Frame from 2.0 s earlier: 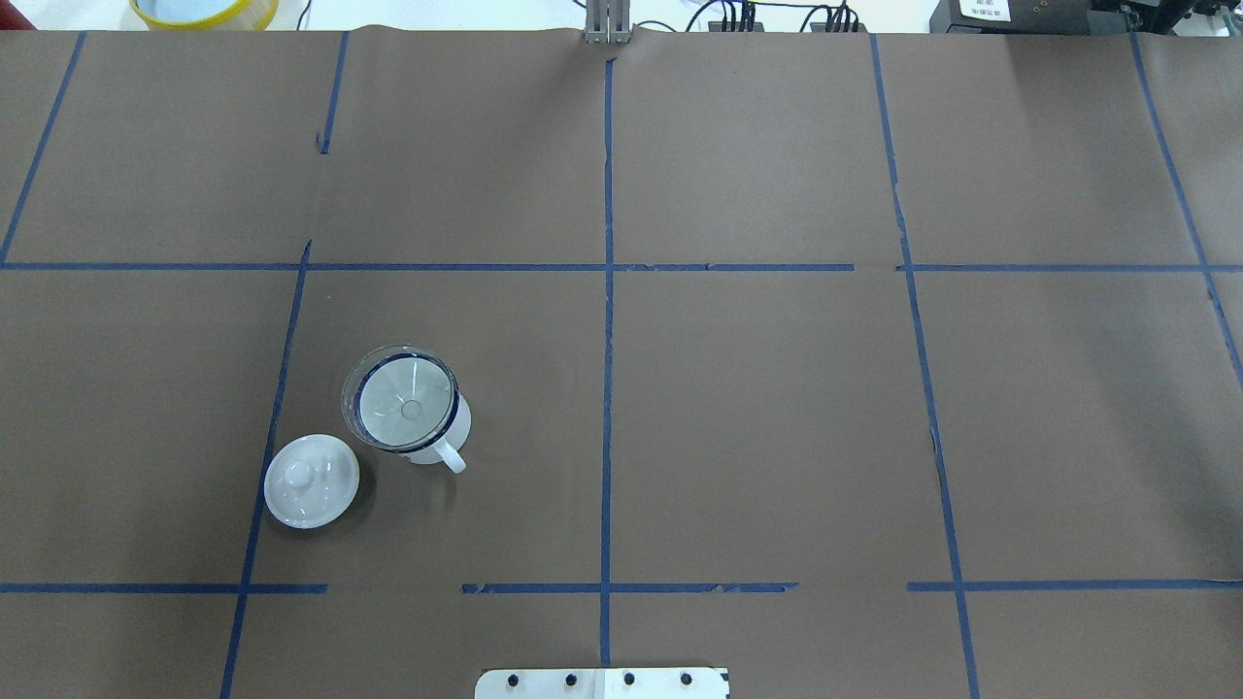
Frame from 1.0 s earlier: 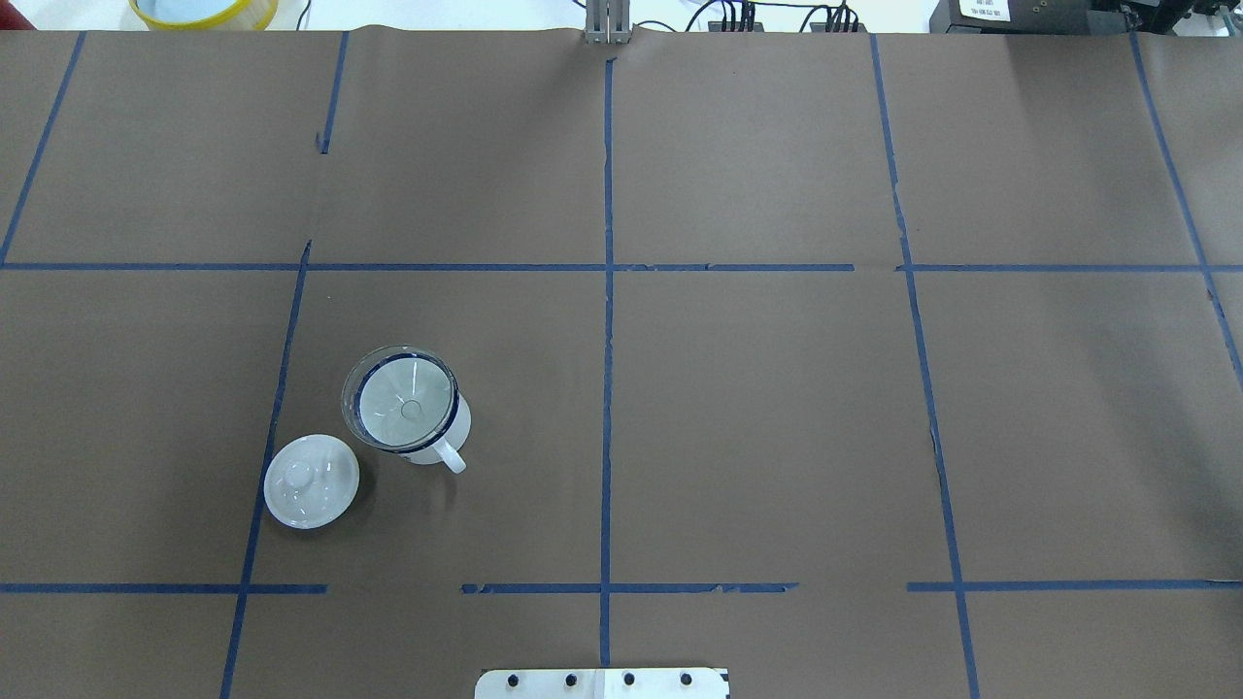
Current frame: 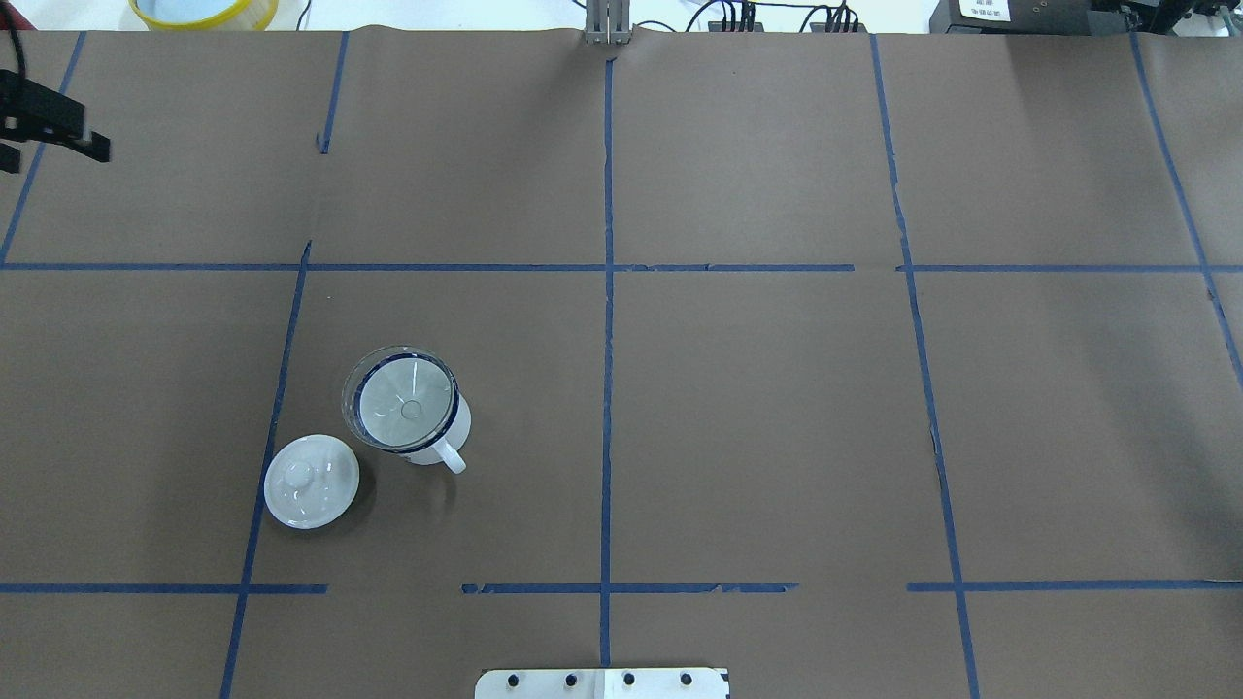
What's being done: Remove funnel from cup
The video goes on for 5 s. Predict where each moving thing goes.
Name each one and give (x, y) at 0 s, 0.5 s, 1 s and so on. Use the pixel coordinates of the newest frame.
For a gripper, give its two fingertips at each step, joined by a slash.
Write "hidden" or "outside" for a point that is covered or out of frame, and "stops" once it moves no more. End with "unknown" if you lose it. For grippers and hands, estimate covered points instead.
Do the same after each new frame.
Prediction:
clear glass funnel: (402, 400) (402, 400) (402, 400) (402, 400) (402, 400) (402, 400) (386, 343) (366, 270) (353, 196) (372, 140) (381, 142)
robot's left gripper: (27, 167)/(110, 157) (296, 277)/(379, 247) (377, 371)/(454, 345) (409, 392)/(464, 374) (424, 391)/(465, 378) (436, 389)/(465, 381) (446, 385)/(449, 384) (415, 304)/(419, 303) (389, 134)/(391, 131) (382, 87)/(383, 84) (383, 104)/(384, 102)

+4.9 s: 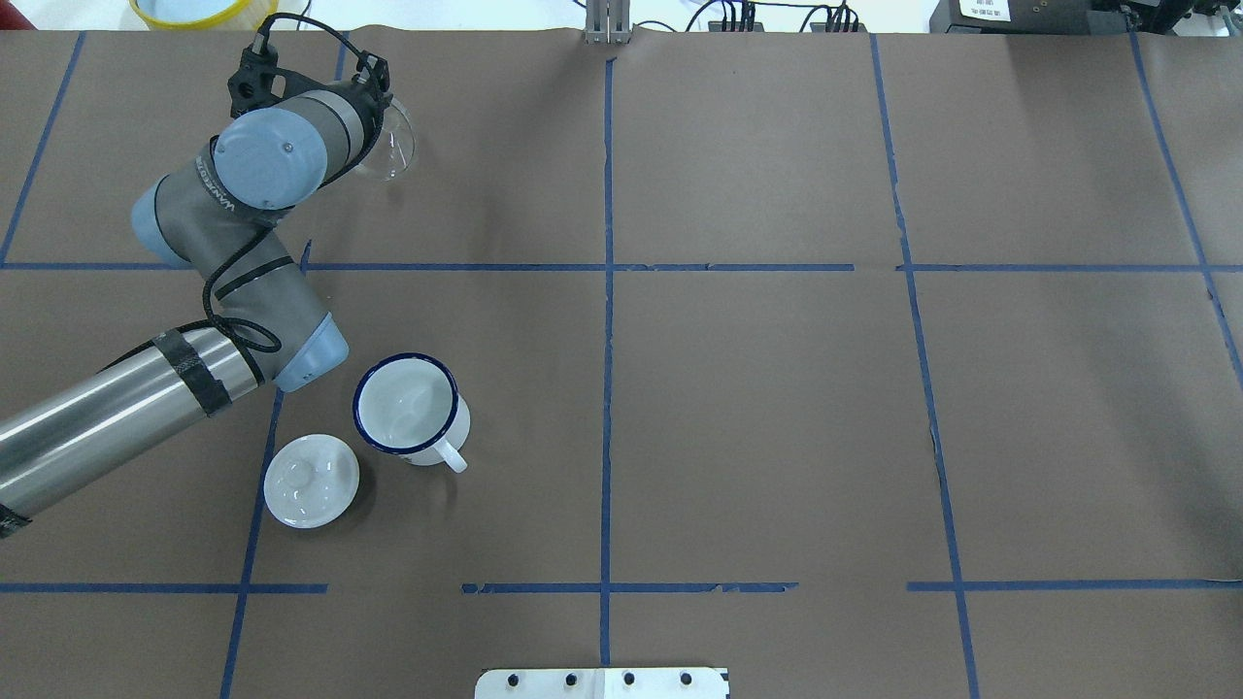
robot's left gripper: (381, 101)/(382, 98) (385, 116)/(396, 91) (350, 135)/(400, 83) (236, 206)/(316, 193) (204, 382)/(285, 377) (251, 482)/(333, 472) (263, 479)/(344, 473) (272, 477)/(338, 474) (272, 472)/(335, 474) (277, 472)/(330, 475) (285, 473)/(316, 474)

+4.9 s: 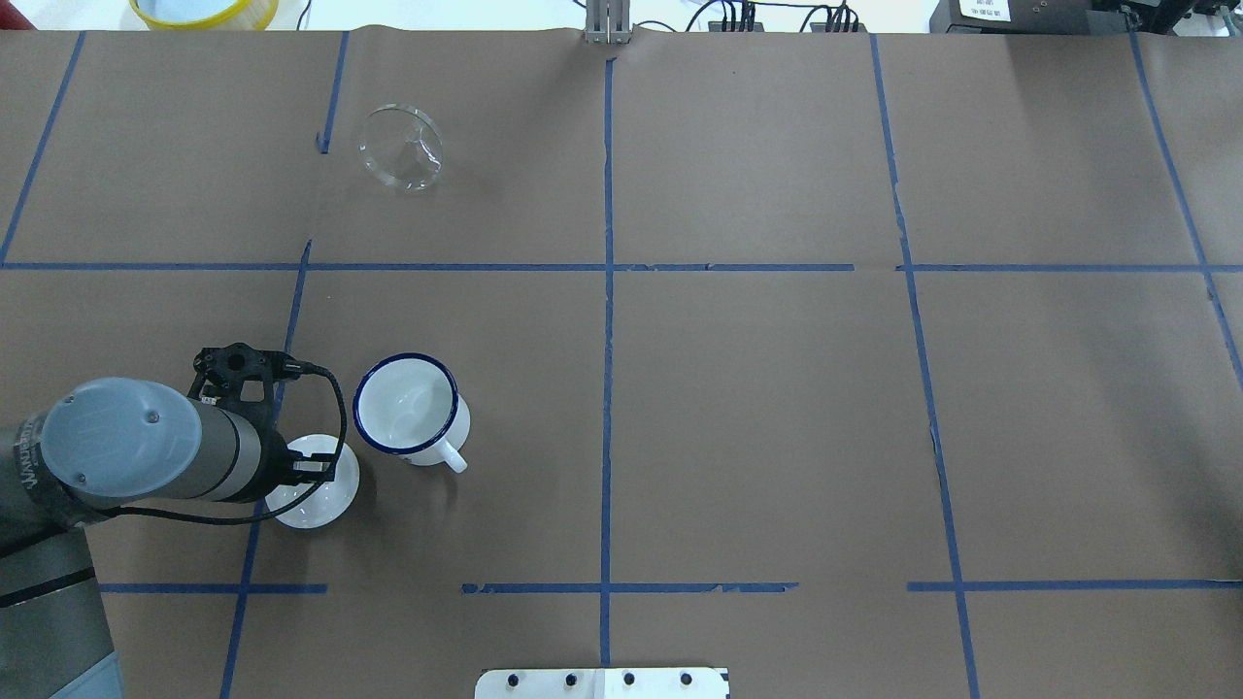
white round lid: (311, 482) (304, 450) (279, 403) (335, 390) (383, 385) (392, 400) (397, 412) (399, 415) (394, 403) (392, 394) (399, 390)
robot's left gripper: (283, 473)/(319, 474) (278, 446)/(309, 446) (246, 393)/(280, 393) (327, 360)/(361, 359) (356, 370)/(389, 369) (369, 390)/(402, 388) (374, 402)/(407, 400) (375, 403)/(408, 401) (369, 390)/(402, 387) (365, 376)/(397, 373) (374, 373)/(406, 369)

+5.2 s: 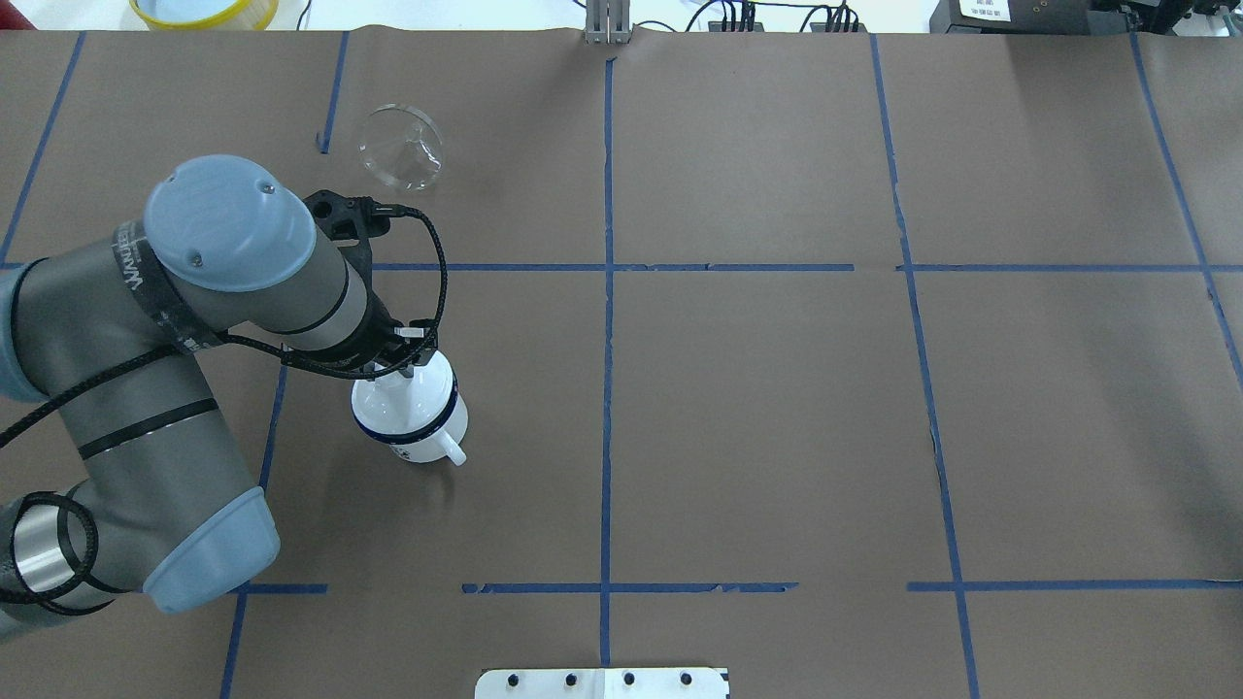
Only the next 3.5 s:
robot's left gripper: (374, 372)/(406, 369) (347, 372)/(422, 365) (281, 298)/(367, 299) (16, 256)/(96, 265) outside outside outside outside

